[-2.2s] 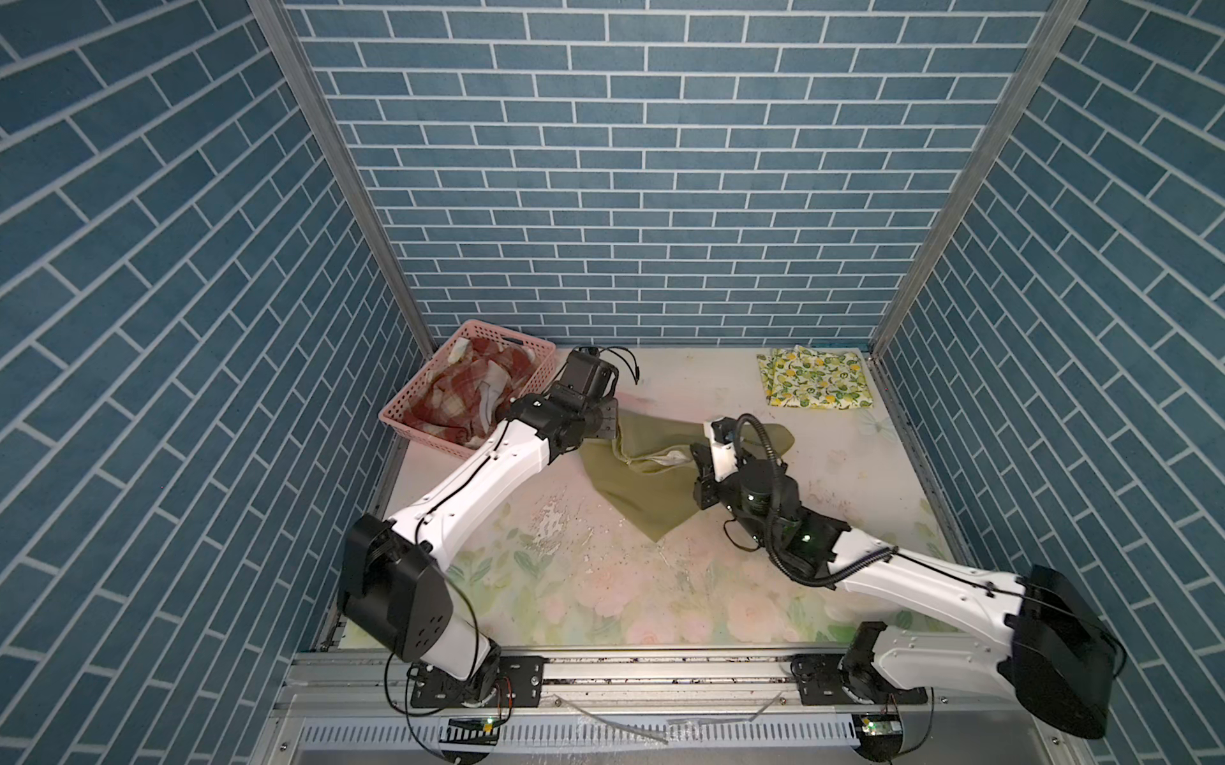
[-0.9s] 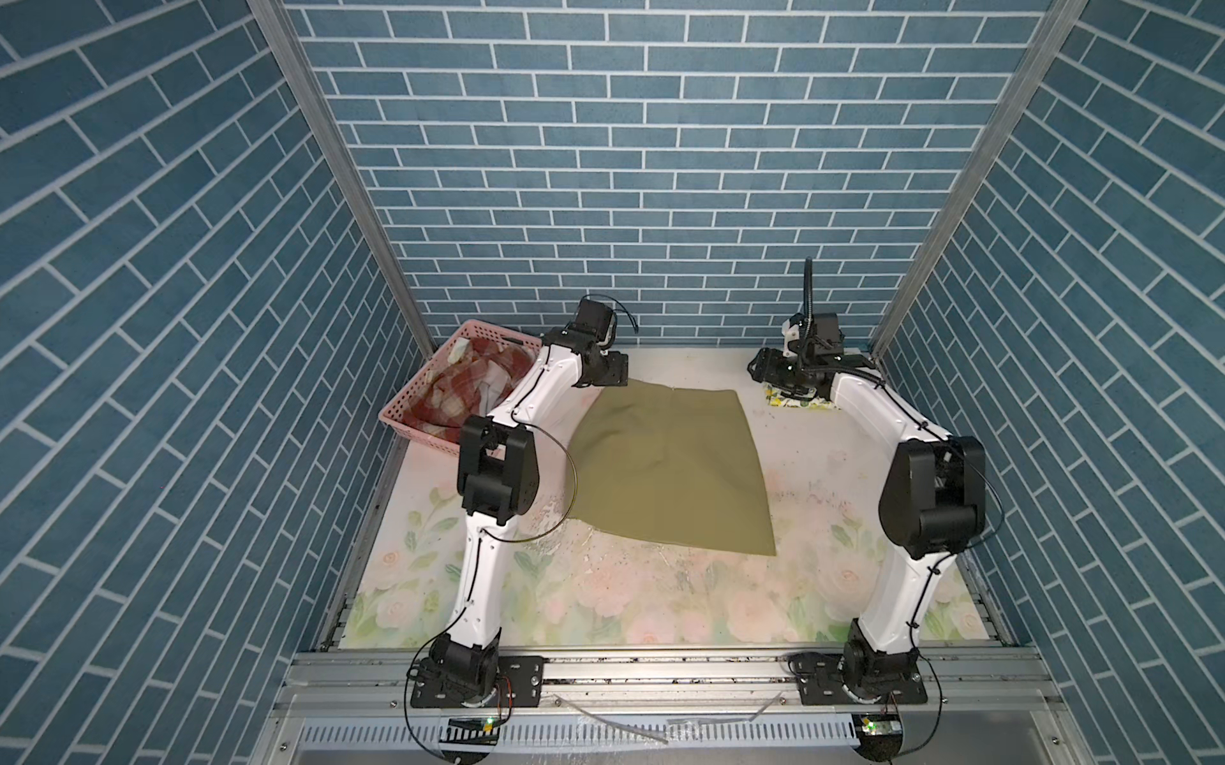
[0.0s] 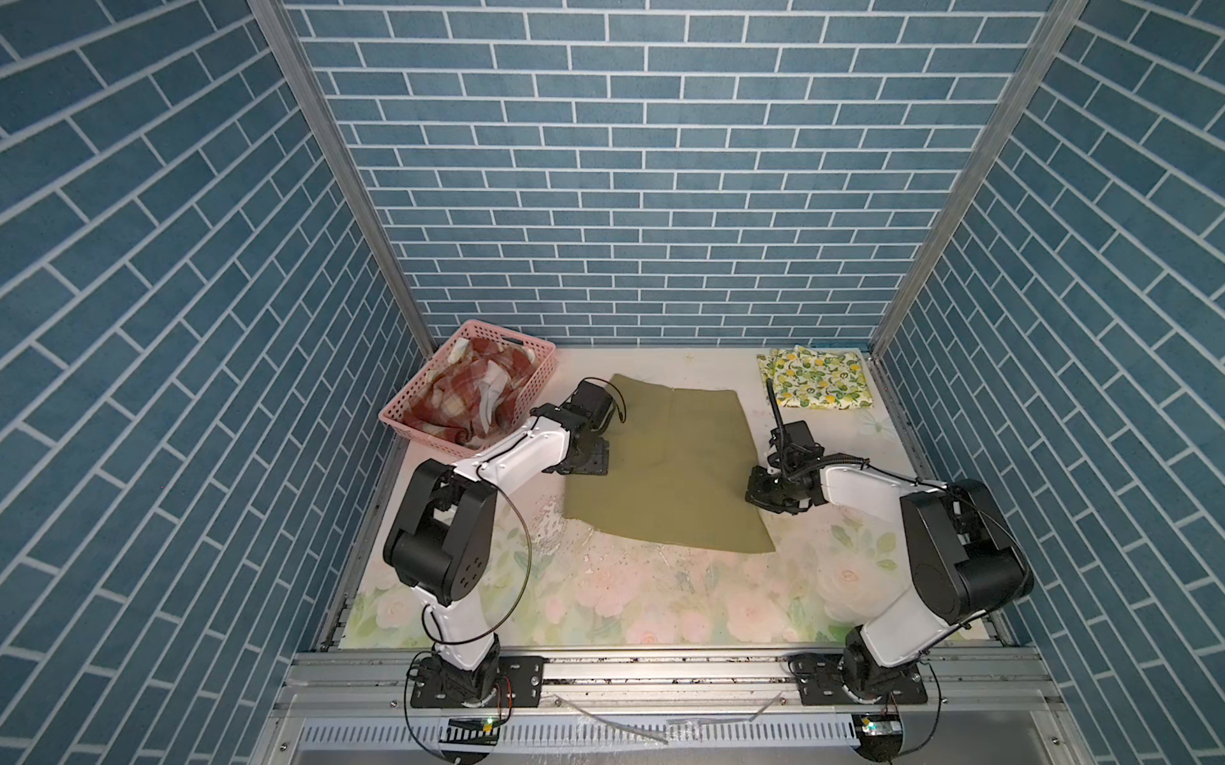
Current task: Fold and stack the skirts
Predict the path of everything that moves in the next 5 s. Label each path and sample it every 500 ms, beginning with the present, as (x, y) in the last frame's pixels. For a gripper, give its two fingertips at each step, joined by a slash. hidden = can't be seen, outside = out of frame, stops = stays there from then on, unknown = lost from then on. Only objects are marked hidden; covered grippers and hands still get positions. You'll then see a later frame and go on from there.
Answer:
olive green skirt: (672, 470) (702, 475) (709, 470) (712, 461) (714, 459) (723, 453) (725, 467) (729, 474) (725, 474) (704, 475) (683, 476)
robot's left gripper: (559, 463)/(597, 465) (561, 469)/(598, 470) (590, 512)/(623, 520) (627, 539)/(658, 566) (630, 517)/(657, 541) (575, 489)/(607, 505) (574, 497)/(612, 513) (585, 506)/(622, 521) (590, 518)/(625, 530) (589, 516)/(623, 524) (578, 522)/(605, 523)
robot's right gripper: (749, 498)/(750, 498) (795, 488)/(795, 489) (793, 456)/(794, 457) (793, 438)/(794, 438) (794, 435)/(795, 436) (805, 433)/(806, 434) (797, 432)/(820, 448) (810, 482)/(844, 506) (831, 510)/(849, 523) (813, 488)/(814, 489) (695, 471)/(696, 471)

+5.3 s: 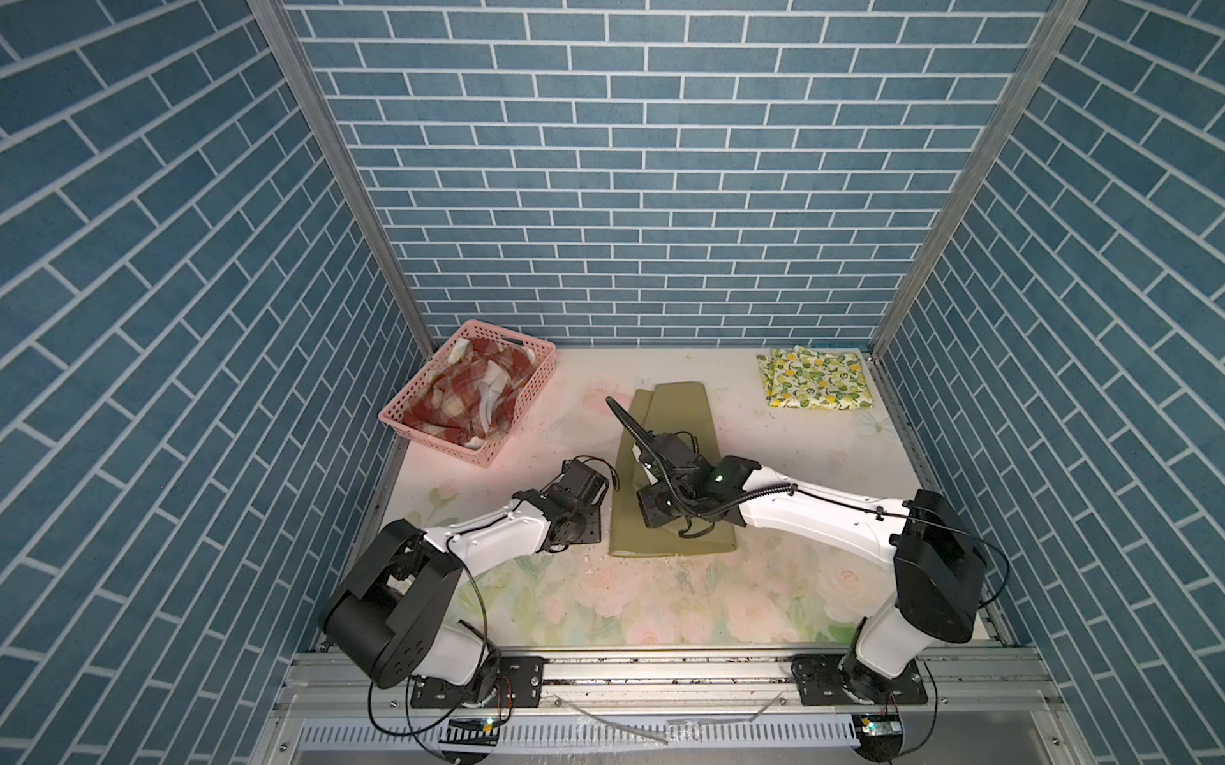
olive green skirt: (670, 476) (670, 476) (678, 478) (690, 480) (703, 483) (708, 482) (707, 479) (706, 472) (701, 465) stops
robot's left gripper: (570, 528)/(595, 527) (573, 524)/(598, 522) (606, 522)/(630, 522) (703, 540)/(727, 543) (637, 469)/(668, 469) (624, 416)/(652, 421) (630, 421)/(631, 421) (608, 458)/(610, 458) (584, 493)/(610, 489) (583, 455)/(607, 448) (599, 451)/(604, 450)
robot's right gripper: (646, 500)/(647, 500) (626, 499)/(658, 489) (745, 434)/(778, 446) (818, 413)/(853, 433) (800, 452)/(834, 470) (776, 512)/(808, 533) (768, 507)/(782, 517) (754, 444)/(763, 448) (768, 433)/(798, 443) (775, 480)/(797, 492) (769, 486)/(783, 495)

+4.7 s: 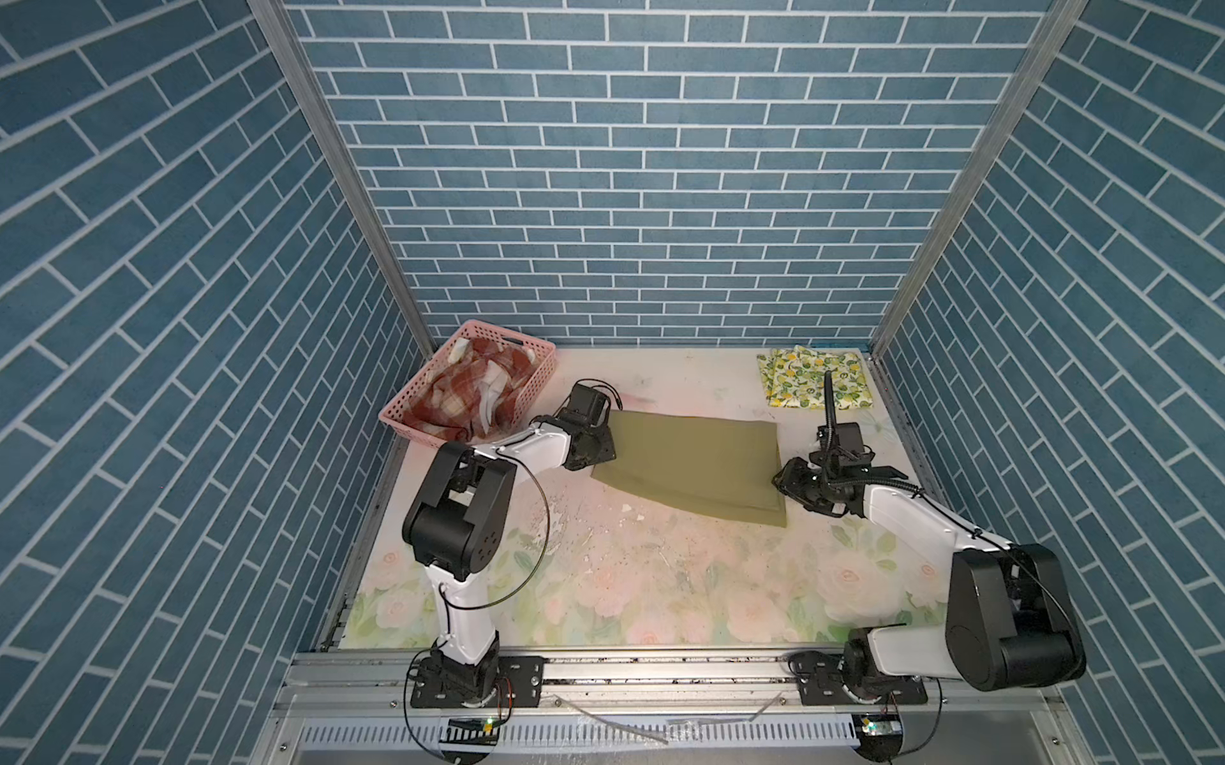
robot's left gripper: (589, 454)/(610, 449) (601, 449)/(602, 449) (602, 439)/(604, 438) (603, 436)/(604, 435) (603, 436)/(605, 436) (604, 437)/(605, 437) (605, 433)/(607, 433) (601, 465)/(602, 465) (582, 453)/(612, 450) (589, 455)/(620, 454) (602, 458)/(609, 457)
robot's right gripper: (774, 480)/(791, 491) (764, 493)/(776, 500) (769, 498)/(770, 498) (769, 490)/(786, 499) (758, 501)/(771, 507) (768, 501)/(769, 501) (784, 483)/(785, 484) (785, 516)/(786, 517) (776, 501)/(804, 515) (768, 496)/(794, 512) (766, 492)/(792, 507)

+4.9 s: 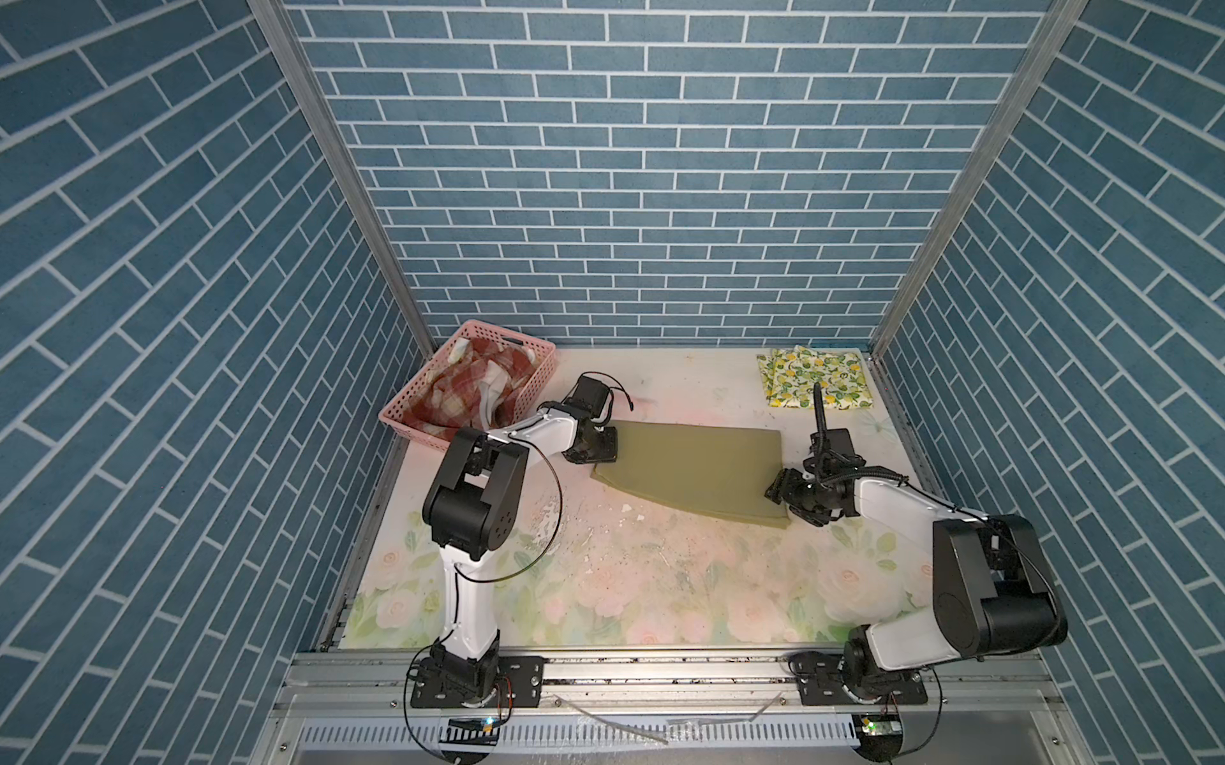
robot's left gripper: (597, 457)/(615, 456) (593, 456)/(595, 456) (617, 415)/(619, 415) (701, 438)/(702, 439) (732, 465)/(734, 466) (739, 474)/(765, 484) (736, 429)/(774, 440) (647, 437)/(679, 443) (660, 409)/(689, 419) (680, 403)/(703, 417) (673, 397)/(696, 408)
robot's right gripper: (767, 494)/(793, 509) (766, 487)/(791, 501) (762, 476)/(778, 487) (759, 480)/(765, 486) (765, 486)/(769, 492) (783, 492)/(789, 503) (792, 495)/(804, 510) (749, 460)/(776, 468) (728, 467)/(743, 466) (732, 452)/(734, 452) (743, 455)/(745, 456)

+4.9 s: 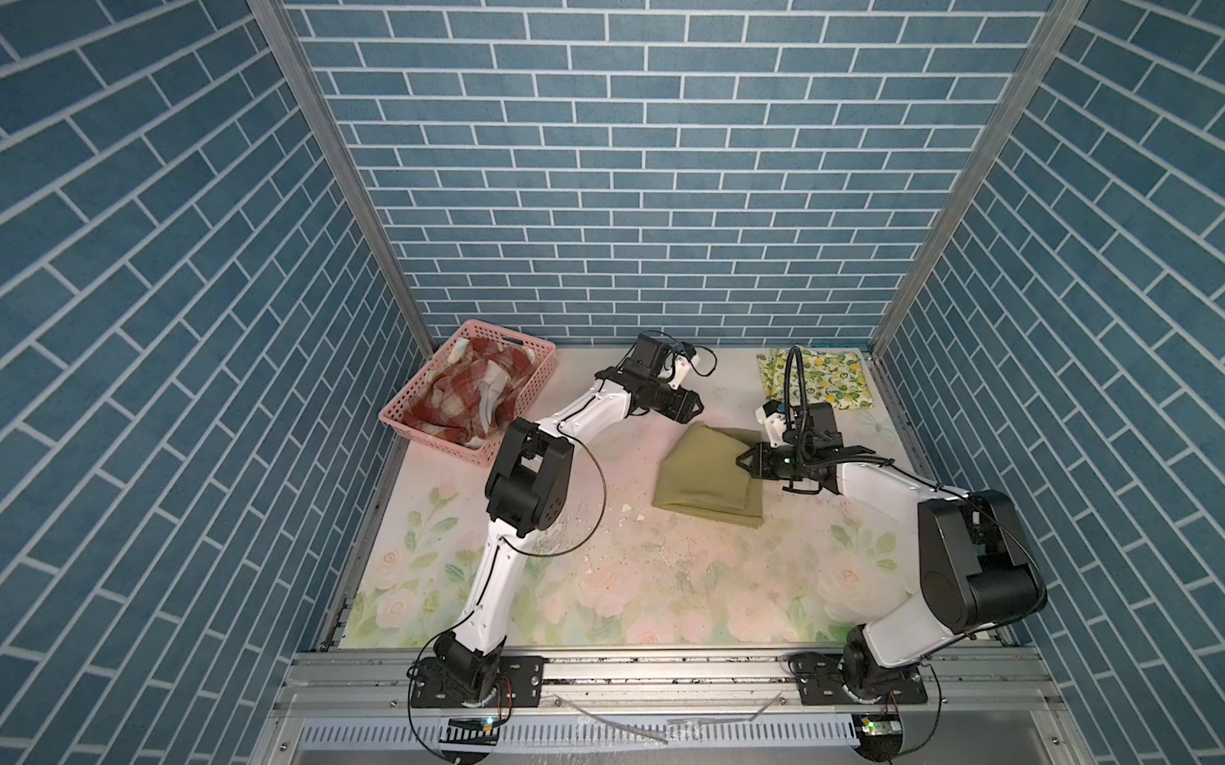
olive green skirt: (712, 476) (717, 473) (719, 472) (722, 472) (721, 472) (716, 467) (716, 467) (716, 467) (714, 465) (718, 449) (735, 397)
robot's left gripper: (679, 398)/(702, 409) (664, 403)/(688, 412) (662, 403)/(687, 412) (680, 412)/(706, 425) (676, 416)/(701, 426) (664, 424)/(693, 433) (667, 423)/(695, 436) (662, 430)/(687, 440) (659, 432)/(684, 441) (619, 384)/(653, 382) (623, 399)/(653, 394)
robot's right gripper: (739, 461)/(740, 461) (754, 457)/(755, 458) (764, 447)/(785, 453) (754, 470)/(776, 482) (753, 470)/(771, 480) (753, 465)/(782, 481) (747, 439)/(775, 452) (733, 428)/(760, 438) (737, 435)/(739, 435) (736, 403)/(738, 403) (737, 352)/(739, 352)

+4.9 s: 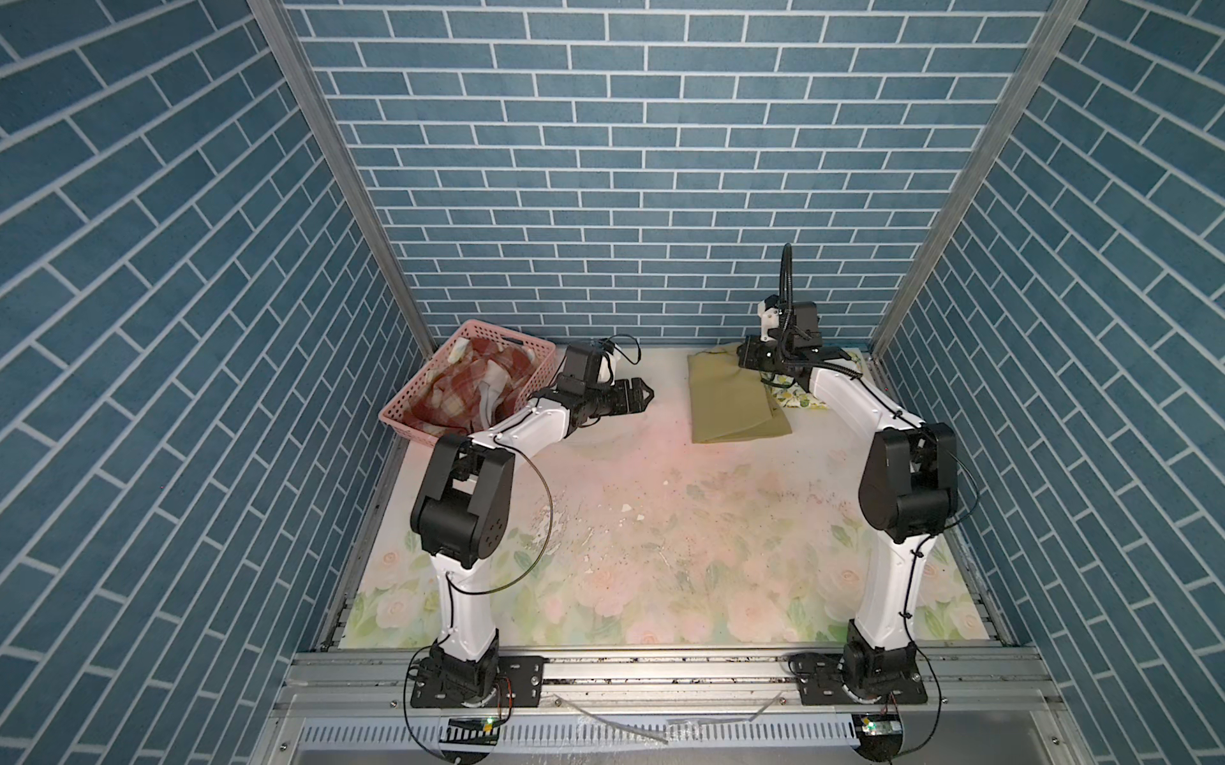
olive green skirt: (735, 398) (739, 393) (764, 374) (771, 378) (808, 385) (825, 383) (823, 358) (823, 366) stops
robot's left gripper: (622, 397)/(653, 393) (625, 400)/(655, 396) (628, 402)/(656, 397) (630, 397)/(658, 393) (631, 398)/(658, 394) (633, 394)/(661, 390) (637, 391)/(665, 388) (639, 395)/(667, 391) (631, 394)/(664, 392) (555, 346)/(602, 345) (447, 408)/(491, 396)
robot's right gripper: (737, 350)/(739, 351) (747, 346)/(749, 347) (776, 322)/(778, 323) (778, 331)/(781, 331) (806, 339)/(809, 340) (828, 337)/(830, 338) (835, 312)/(837, 313) (835, 331)/(837, 332) (837, 321)/(876, 329) (781, 351)/(820, 355) (719, 421)/(752, 420)

